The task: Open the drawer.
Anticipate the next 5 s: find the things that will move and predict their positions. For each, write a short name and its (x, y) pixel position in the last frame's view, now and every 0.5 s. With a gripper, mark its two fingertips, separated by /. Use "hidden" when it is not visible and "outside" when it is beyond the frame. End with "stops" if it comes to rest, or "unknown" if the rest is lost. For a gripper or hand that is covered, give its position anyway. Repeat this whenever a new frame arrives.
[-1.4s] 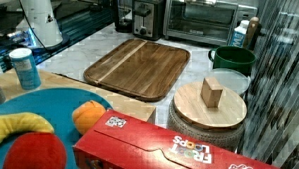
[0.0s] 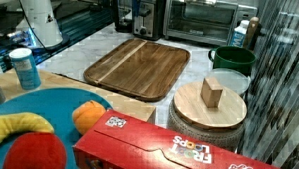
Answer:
black robot gripper: (116, 20)/(136, 15) (119, 33)/(139, 27) (117, 40)/(135, 34) (114, 48)/(132, 40) (109, 59)/(127, 50) (100, 76)/(120, 65) (93, 88)/(115, 77) (89, 93)/(111, 86) (91, 92)/(114, 86) (95, 90)/(119, 84) (99, 87)/(123, 83)

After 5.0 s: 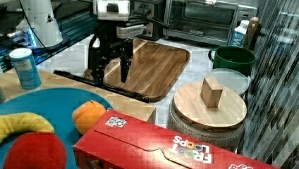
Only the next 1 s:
wooden drawer with black handle: (80, 110) (94, 97) (107, 84)
black robot gripper: (99, 87)/(123, 83) (116, 76)/(136, 73) (132, 64)/(148, 63)

